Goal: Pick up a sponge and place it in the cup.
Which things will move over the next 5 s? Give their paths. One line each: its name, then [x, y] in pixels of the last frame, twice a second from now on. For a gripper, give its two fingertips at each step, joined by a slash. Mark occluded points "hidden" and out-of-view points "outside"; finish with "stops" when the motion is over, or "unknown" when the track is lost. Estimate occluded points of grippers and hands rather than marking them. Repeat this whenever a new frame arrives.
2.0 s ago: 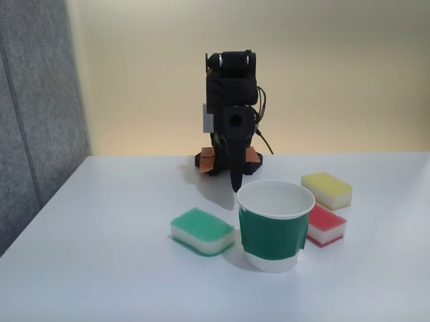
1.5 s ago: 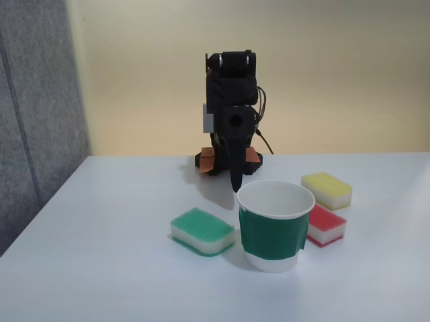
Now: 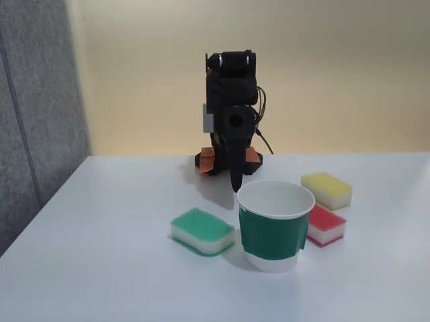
black robot gripper: [236, 192]/[235, 188] [236, 192]/[235, 188] [236, 192]/[235, 188] [236, 192]/[235, 188] [236, 192]/[235, 188] [236, 192]/[235, 188] [236, 192]/[235, 188] [236, 192]/[235, 188] [237, 191]/[236, 187] [241, 184]/[239, 181] [248, 175]/[246, 172]

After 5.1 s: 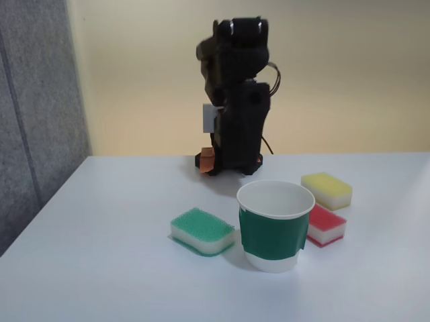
red and white sponge: [320, 223] [320, 223] [320, 223] [320, 223] [320, 223] [323, 227] [329, 235] [335, 244] [327, 255] [311, 267] [316, 262]
paper cup with green sleeve: [275, 225] [275, 225] [275, 225] [275, 225] [275, 225] [275, 225] [275, 225] [275, 225] [271, 225] [264, 225] [257, 226]
black robot gripper: [250, 173]/[247, 170] [295, 165]/[292, 162] [331, 199]/[328, 197] [334, 204]/[305, 192] [351, 210]/[292, 183] [362, 218]/[302, 190] [359, 226]/[309, 204] [357, 234]/[317, 217] [351, 246]/[323, 233] [343, 260]/[328, 250] [339, 255]/[300, 239]

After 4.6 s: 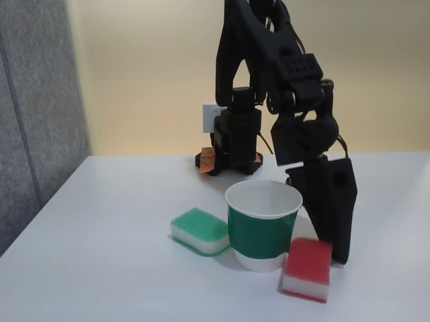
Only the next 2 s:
red and white sponge: [308, 269] [318, 261] [324, 261] [345, 278] [329, 224]
paper cup with green sleeve: [263, 225] [255, 226] [247, 228] stops
green and white sponge: [203, 231] [201, 231] [195, 231] stops
black robot gripper: [342, 263]/[329, 254] [338, 253]/[293, 236] [335, 261]/[290, 243] [343, 276]/[325, 266] [325, 220]/[314, 212]

